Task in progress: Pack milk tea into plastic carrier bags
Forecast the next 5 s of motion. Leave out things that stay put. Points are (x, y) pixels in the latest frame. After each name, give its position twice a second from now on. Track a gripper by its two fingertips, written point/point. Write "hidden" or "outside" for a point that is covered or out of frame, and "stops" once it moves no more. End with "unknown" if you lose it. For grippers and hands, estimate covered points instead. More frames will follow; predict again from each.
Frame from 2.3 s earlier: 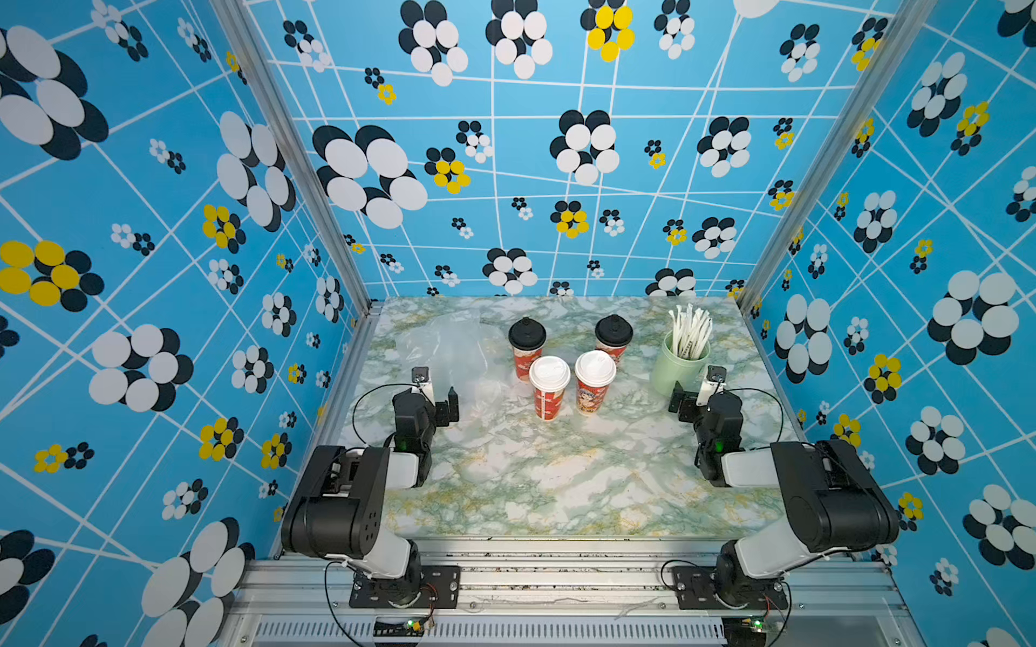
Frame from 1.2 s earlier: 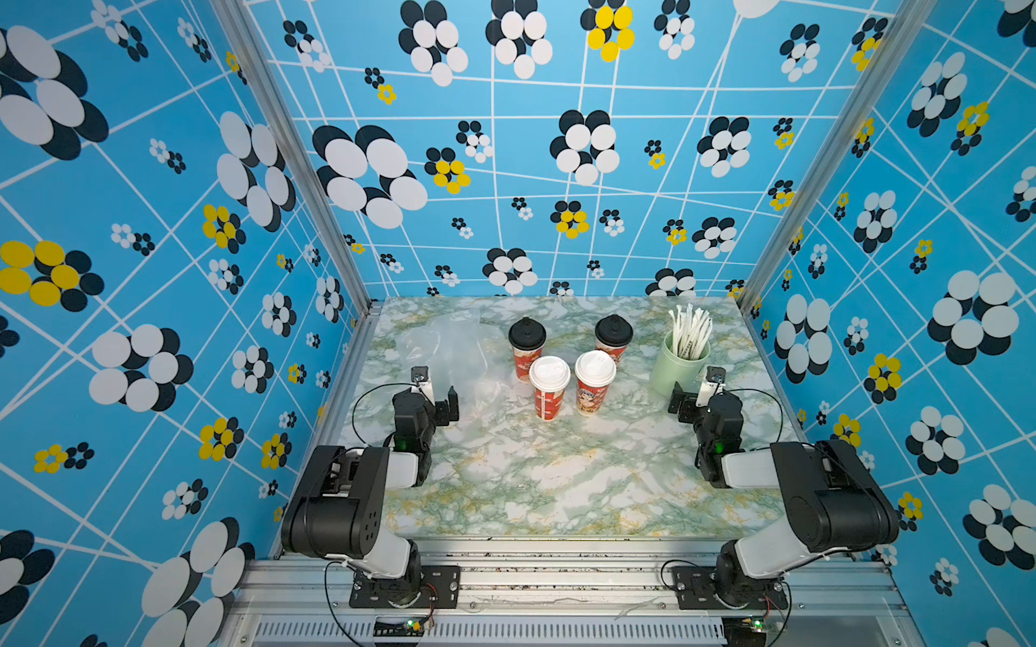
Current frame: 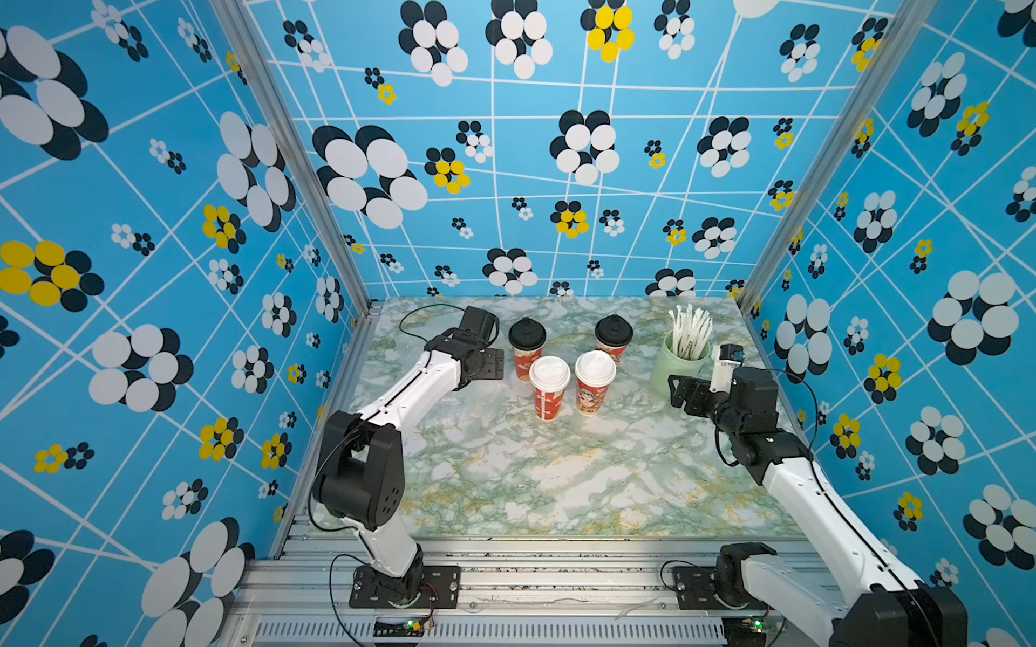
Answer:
translucent plastic carrier bag: (465, 372) (465, 372) (464, 373) (462, 374) (459, 376) (461, 387) (466, 397) (489, 419) (517, 441) (530, 447) (533, 448)
robot's left gripper: (459, 363)/(494, 361) (477, 369)/(497, 368) (479, 363)/(481, 363) (450, 339)/(450, 339) (442, 350)/(442, 350) (445, 363)/(445, 363) (449, 366)/(449, 366) (447, 379)/(461, 374) (463, 379)/(489, 374) (489, 435)/(520, 424) (482, 434)/(518, 422)
robot's right gripper: (670, 378)/(705, 384) (668, 381)/(702, 387) (648, 380)/(681, 383) (596, 391)/(625, 383) (515, 401)/(539, 381) (499, 390)/(517, 365) (499, 390)/(499, 388) (522, 403)/(522, 403) (547, 415)/(547, 415) (554, 425)/(554, 425) (557, 425)/(557, 425)

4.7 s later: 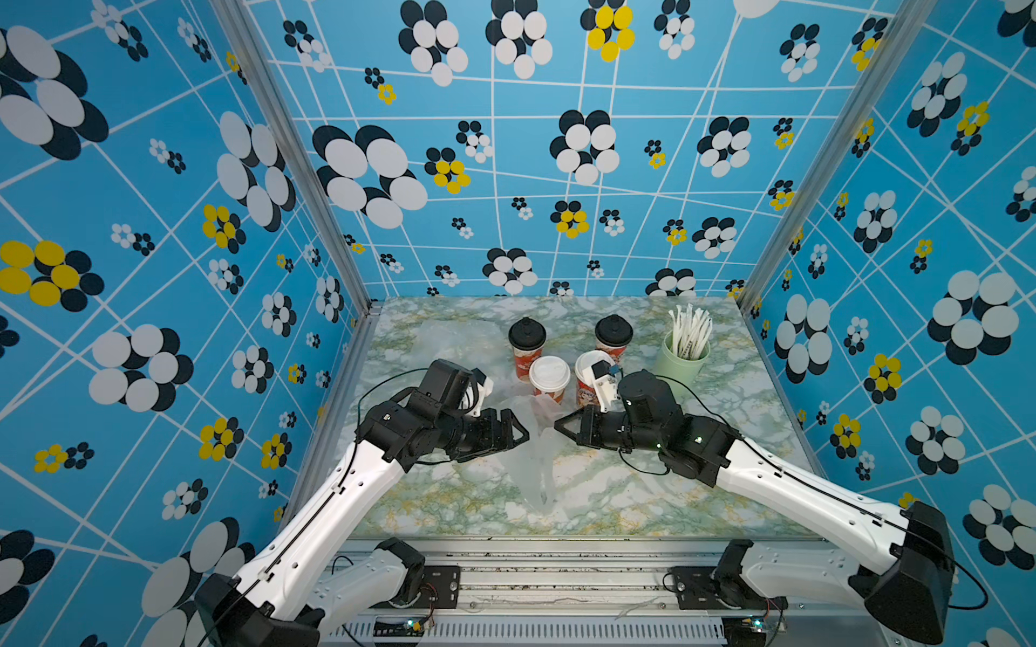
robot's left gripper: (498, 443)/(529, 433) (485, 444)/(520, 429) (526, 444)/(529, 443) (490, 443)/(491, 443) (482, 449)/(482, 449) (513, 443)/(519, 443) (510, 426)/(525, 426) (505, 423)/(505, 423) (504, 426)/(504, 426) (515, 417)/(515, 417) (524, 409)/(524, 409)
robot's right gripper: (555, 426)/(556, 426) (557, 425)/(557, 425) (565, 427)/(565, 427) (601, 420)/(602, 420) (608, 433)/(608, 433) (567, 429)/(568, 429) (562, 432)/(563, 432) (562, 434)/(563, 434) (568, 416)/(591, 415) (589, 367)/(625, 366) (584, 361)/(621, 359)

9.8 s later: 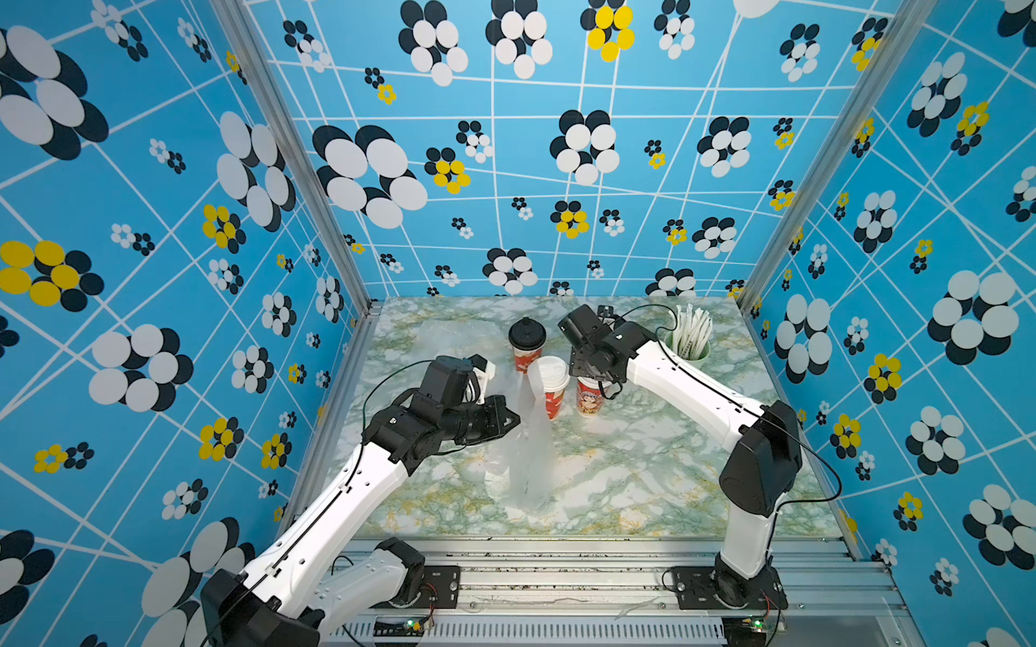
red milk tea cup with white lid: (591, 385) (601, 387) (608, 383) (610, 367) (596, 351) (555, 365) (537, 379) (523, 393) (516, 407) (511, 421) (510, 425)
robot's left gripper: (520, 417)/(520, 417) (520, 417)/(520, 417) (514, 413)/(518, 412) (523, 405)/(523, 405) (528, 409)/(528, 409) (517, 421)/(517, 421) (509, 424)/(509, 424) (505, 423)/(505, 423) (498, 423)/(498, 423) (492, 423)/(492, 423) (490, 425)/(490, 425)
robot's right gripper: (581, 363)/(611, 367) (588, 367)/(619, 369) (600, 357)/(633, 357) (609, 337)/(644, 339) (605, 322)/(640, 324) (556, 335)/(590, 333) (530, 352)/(563, 349) (514, 364)/(546, 359) (499, 375)/(530, 369) (497, 394)/(526, 388) (497, 401)/(526, 395)

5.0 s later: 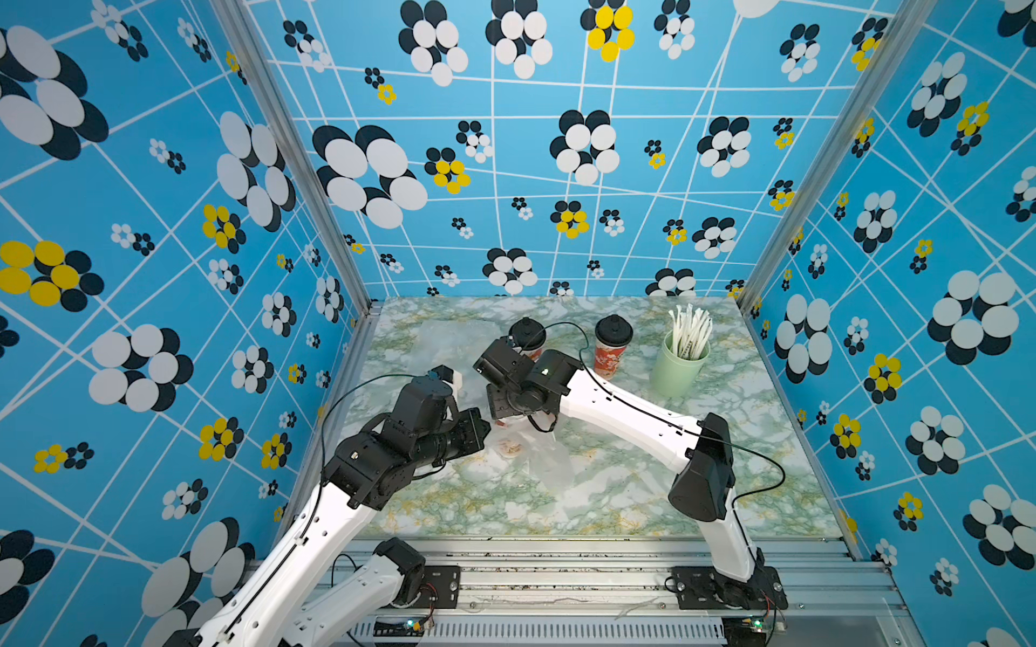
robot's left gripper: (490, 425)/(490, 425) (499, 431)/(499, 431) (490, 436)/(507, 430) (507, 455)/(528, 448) (515, 467)/(521, 465) (509, 453)/(525, 446) (522, 448)/(526, 446) (515, 464)/(515, 464) (514, 467)/(514, 467) (510, 477)/(510, 477) (511, 476)/(511, 476)
robot's right gripper: (497, 401)/(526, 395) (493, 395)/(531, 388) (509, 396)/(534, 388) (543, 460)/(553, 456) (535, 463)/(545, 459) (561, 411)/(581, 408) (553, 414)/(573, 412) (563, 417)/(583, 413) (570, 427)/(571, 427) (577, 424)/(583, 423) (576, 386)/(599, 383)

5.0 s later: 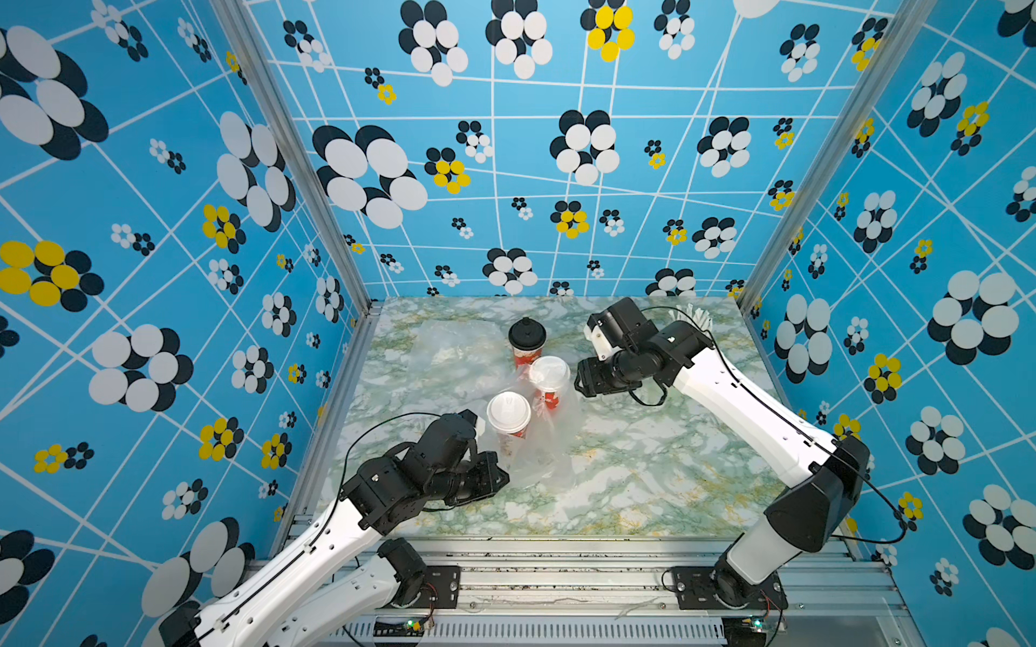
robot's right gripper: (576, 386)/(599, 383) (586, 396)/(610, 386) (562, 387)/(584, 368) (550, 384)/(569, 364) (542, 378)/(560, 357) (537, 379)/(555, 357) (536, 378)/(553, 355) (537, 378)/(554, 356) (561, 380)/(581, 361) (578, 381)/(601, 365) (564, 356)/(593, 354)

